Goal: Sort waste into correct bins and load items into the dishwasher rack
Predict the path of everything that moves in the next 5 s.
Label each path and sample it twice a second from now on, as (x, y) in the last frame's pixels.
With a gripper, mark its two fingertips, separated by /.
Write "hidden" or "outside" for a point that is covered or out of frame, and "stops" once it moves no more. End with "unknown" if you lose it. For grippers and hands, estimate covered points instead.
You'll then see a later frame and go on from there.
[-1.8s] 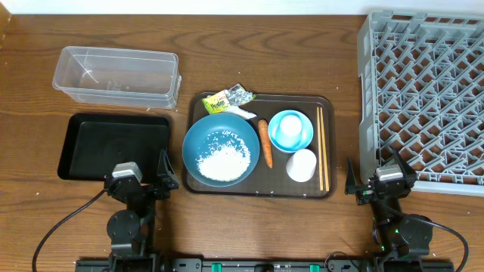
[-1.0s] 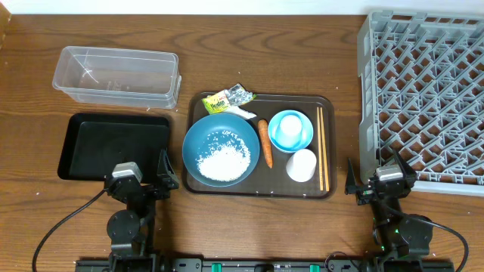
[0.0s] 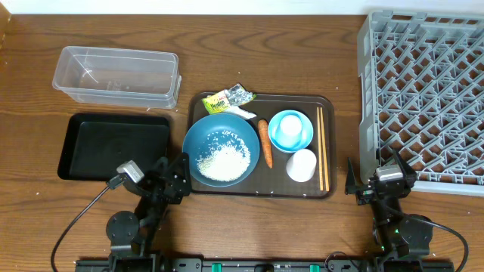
robot's left gripper: (167, 158)/(187, 155) (176, 161)/(196, 157) (192, 150)/(228, 147) (219, 149)/(256, 155) (228, 157)/(262, 170) (233, 159)/(260, 171) (235, 160)/(259, 170) (241, 163)/(261, 172) (241, 168)/(256, 174) (246, 169)/(251, 171) (251, 162)/(251, 162)

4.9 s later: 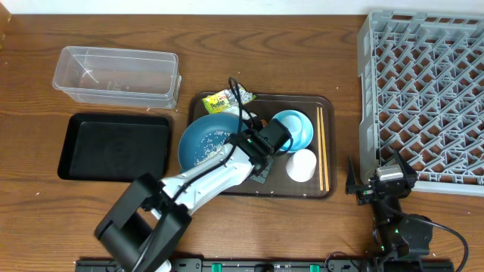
dark blue plate: (217, 149) (207, 137) (181, 119) (159, 114) (148, 114) (137, 115) (135, 119) (116, 122) (111, 119) stops
white rice: (220, 160) (210, 149) (184, 131) (163, 132) (148, 136) (134, 139) (128, 155) (126, 159) stops
robot's left gripper: (250, 165)/(251, 165) (243, 152)/(244, 152) (217, 126)/(218, 126) (191, 108)/(192, 108) (173, 100)/(174, 100) (150, 98)/(150, 97) (141, 102)/(141, 102) (114, 105)/(115, 104) (108, 104)/(108, 104) stops

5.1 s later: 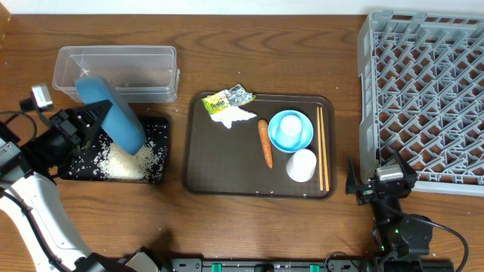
dark blue plate: (110, 116) (110, 122) (109, 127) (112, 128) (121, 116) (124, 115) (126, 121) (131, 131) (150, 133) (174, 142) (198, 151)
robot's left gripper: (108, 103)/(108, 103) (108, 102)/(108, 102) (113, 105)/(114, 104) (113, 116)/(113, 116) (120, 105)/(120, 105) (118, 101)/(118, 101) (117, 102)/(117, 101) (144, 115)/(145, 114) (191, 132)/(192, 132) (237, 155)/(238, 156) (249, 159)/(253, 160)

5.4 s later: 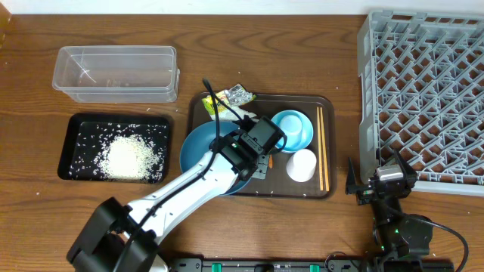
robot's left gripper: (242, 158)/(258, 162) (172, 129)/(212, 125) (105, 145)/(143, 122) stops
robot's right gripper: (348, 158)/(391, 150) (348, 158)/(391, 150) (348, 158)/(391, 150) (350, 155)/(395, 147) (332, 173)/(378, 147) (326, 161)/(365, 131) (310, 128)/(333, 104) (293, 127)/(325, 119) (290, 149)/(326, 137) (285, 165)/(320, 155) (288, 165)/(318, 155)

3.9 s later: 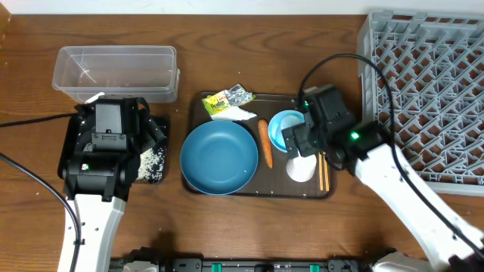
pale pink cup: (301, 165) (301, 165) (301, 165) (301, 165) (301, 166) (310, 155) (352, 97) (397, 99) (442, 116) (470, 126) (470, 126)
robot's right gripper: (288, 141)/(324, 129) (285, 163)/(319, 152) (287, 165)/(318, 156) (288, 165)/(318, 156) (292, 165)/(315, 158) (295, 165)/(316, 159) (337, 94)/(361, 94) outside outside (464, 69)/outside (315, 71)/(346, 73)

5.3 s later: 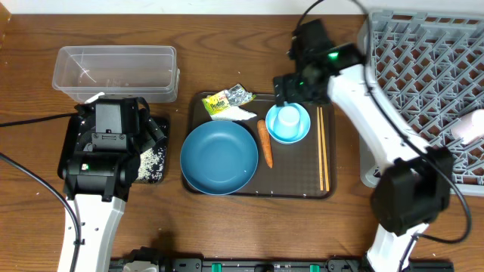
light blue cup: (288, 120) (288, 120) (288, 120) (291, 117) (405, 52) (455, 79) (446, 99) (434, 106) stops
robot's right gripper: (278, 99)/(314, 95) (274, 118)/(304, 115) (276, 120)/(303, 118) (283, 118)/(301, 116) (413, 32)/(438, 40) (474, 70)/outside (438, 84)/(461, 100) (428, 70)/(453, 87) (301, 80)/(326, 78) (267, 111)/(287, 107) (268, 120)/(284, 118)

